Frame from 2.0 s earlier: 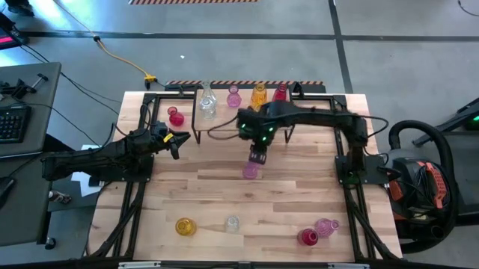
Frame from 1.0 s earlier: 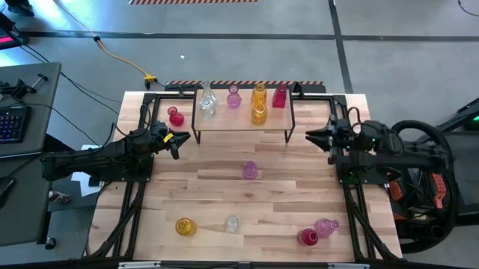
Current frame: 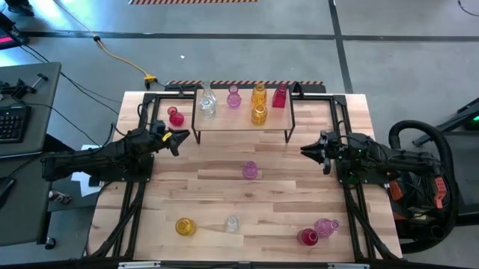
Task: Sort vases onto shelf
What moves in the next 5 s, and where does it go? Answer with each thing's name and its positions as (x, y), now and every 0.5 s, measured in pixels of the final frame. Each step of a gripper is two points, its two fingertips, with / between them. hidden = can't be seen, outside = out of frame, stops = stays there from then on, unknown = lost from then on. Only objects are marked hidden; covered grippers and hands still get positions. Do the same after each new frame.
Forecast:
robot's left gripper: (190, 131)/(191, 133) (190, 119)/(191, 121) (217, 117)/(218, 119) (241, 134)/(241, 138) (249, 152)/(249, 155) (251, 161)/(251, 167) (252, 166)/(251, 172) (251, 165)/(251, 171) (253, 165)/(252, 171) (253, 165)/(253, 171) (252, 165)/(251, 167)

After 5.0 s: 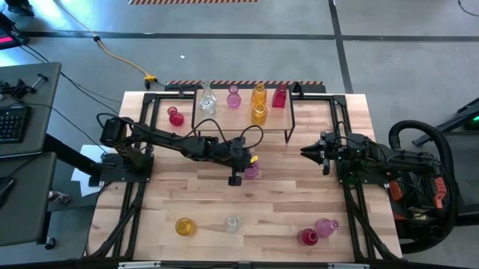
pink ribbed glass vase: (251, 170) (250, 167) (246, 166) (244, 164) (243, 164) (243, 163) (243, 162) (242, 162) (242, 161) (239, 157) (237, 153)
robot's left gripper: (252, 165)/(251, 167) (250, 164)/(250, 164) (245, 161)/(245, 161) (243, 161)/(243, 161) (242, 157)/(242, 161) (241, 158)/(241, 163) (241, 158)/(241, 164) (241, 159)/(241, 159) (240, 157)/(240, 157) (237, 155)/(237, 155) (236, 150)/(236, 150)

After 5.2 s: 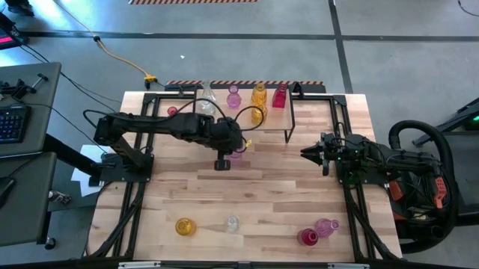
pink ribbed glass vase: (236, 152) (236, 141) (235, 124) (236, 113) stops
robot's left gripper: (236, 147)/(236, 147) (236, 134)/(236, 134) (233, 116)/(233, 116) (233, 104)/(233, 104) stops

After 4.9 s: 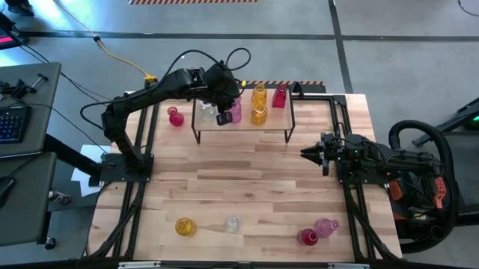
robot's left gripper: (233, 103)/(233, 105) (233, 101)/(234, 106) (234, 99)/(235, 104) (216, 91)/(217, 96) (180, 105)/(183, 109) (177, 126)/(178, 130) (180, 132)/(181, 136) (183, 135)/(184, 138) stops
robot's right gripper: (301, 155)/(301, 153) (301, 155)/(301, 153) (301, 155)/(301, 153) (301, 155)/(301, 153) (301, 155)/(301, 153) (301, 155)/(301, 153) (301, 155)/(301, 153) (300, 153)/(301, 150) (309, 126)/(308, 125) (313, 124)/(311, 124) (314, 141)/(311, 141)

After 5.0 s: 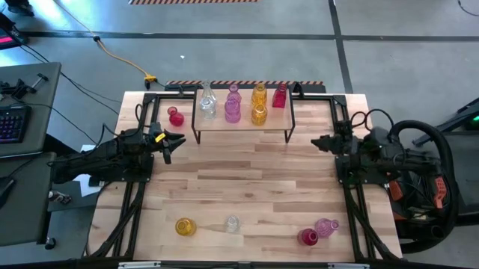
robot's right gripper: (314, 141)/(311, 141) (310, 160)/(310, 159) (308, 189)/(310, 187) (308, 216)/(310, 213) (313, 221)/(315, 219) (314, 224)/(316, 221) (313, 231)/(315, 227) (315, 236)/(319, 230) (316, 237)/(320, 230) (313, 237)/(317, 231) (313, 235)/(315, 232)

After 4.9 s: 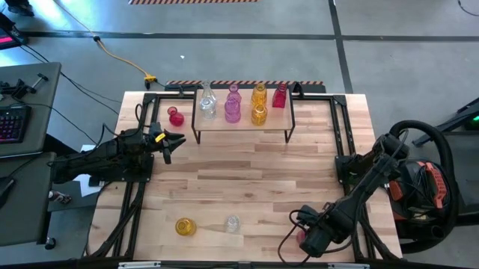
red glass vase: (307, 237) (306, 236) (305, 224) (303, 191) (300, 166) (296, 144) (287, 117) (284, 111) stops
robot's right gripper: (312, 237)/(316, 231) (314, 233)/(314, 232) (311, 219)/(312, 219) (311, 185)/(311, 185) (308, 159)/(308, 159) (306, 139)/(306, 139) (296, 111)/(296, 111) (292, 107)/(292, 107) stops

